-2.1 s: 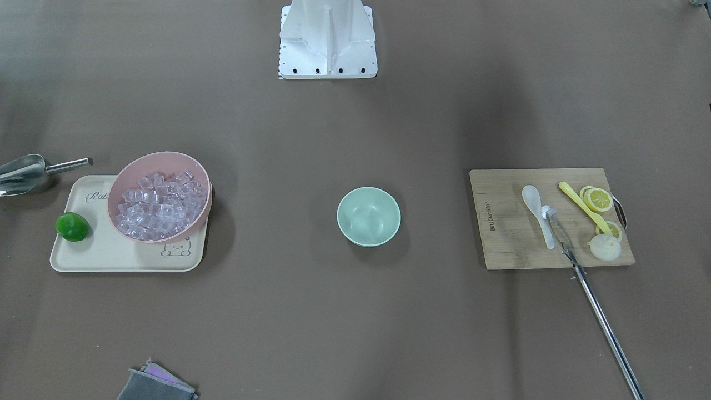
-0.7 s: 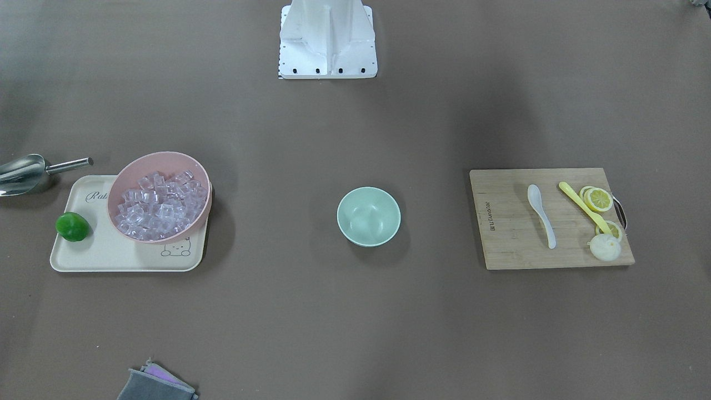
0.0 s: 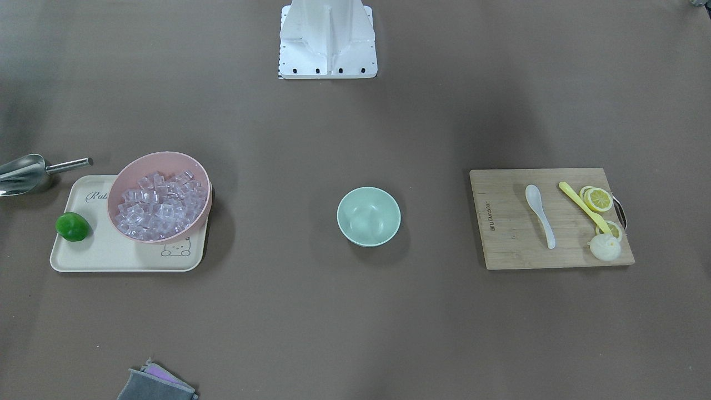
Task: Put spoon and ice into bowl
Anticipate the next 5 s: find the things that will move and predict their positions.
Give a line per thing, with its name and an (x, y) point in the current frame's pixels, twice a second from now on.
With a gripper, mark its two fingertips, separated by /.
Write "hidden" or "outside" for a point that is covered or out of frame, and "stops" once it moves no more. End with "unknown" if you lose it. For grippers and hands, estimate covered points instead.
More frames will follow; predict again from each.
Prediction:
clear ice cube: (164, 211) (164, 211) (164, 211) (164, 211) (164, 211) (164, 211) (164, 211) (164, 211) (184, 209) (207, 207) (251, 204)
robot's right gripper: outside outside (23, 201)/outside (134, 204)/(81, 209) (173, 205)/(128, 208) (179, 210)/(140, 212) (181, 212)/(148, 214) (174, 215)/(157, 216) (174, 214)/(162, 215) (211, 210)/(198, 211) (282, 200)/(271, 202)

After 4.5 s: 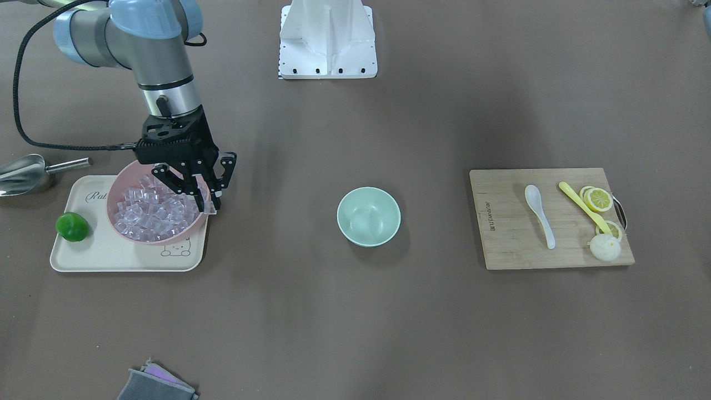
clear ice cube: (209, 207) (255, 204) (302, 201) (349, 198) (357, 207) (365, 216) (373, 225) stops
robot's left gripper: outside outside outside outside outside outside/(708, 150) (701, 167)/(660, 162) (633, 185)/(595, 185) (598, 207)/(560, 209) (583, 221)/(547, 222) (571, 223)/(540, 224)
robot's right gripper: (216, 209)/(203, 211) (289, 200)/(277, 202) (341, 208)/(330, 210) (355, 204)/(345, 205) (360, 204)/(349, 205) (369, 212)/(327, 215) (325, 228)/(279, 229) (237, 206)/(186, 209) (140, 182)/(84, 190) (20, 164)/outside outside

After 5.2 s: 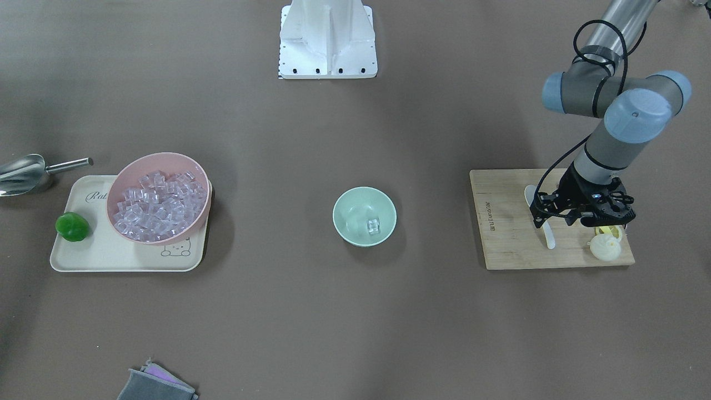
white ceramic spoon: (538, 213) (537, 213) (536, 213) (522, 215) (496, 217) (454, 217) (401, 216) (379, 217) (373, 220) stops
robot's left gripper: (566, 223)/(536, 225) (558, 231)/(533, 232) (546, 232)/(534, 233) (542, 232)/(536, 233) (519, 235)/(513, 236) (448, 237)/(442, 238) (397, 236)/(392, 238) (398, 231)/(379, 235) (425, 225)/(389, 227) (540, 223)/(499, 221) (691, 210)/(640, 200)

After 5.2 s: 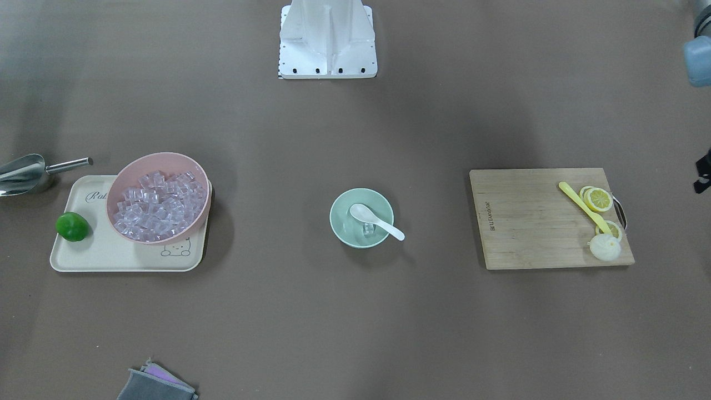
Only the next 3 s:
robot's left gripper: outside/(697, 190) outside outside outside outside stops

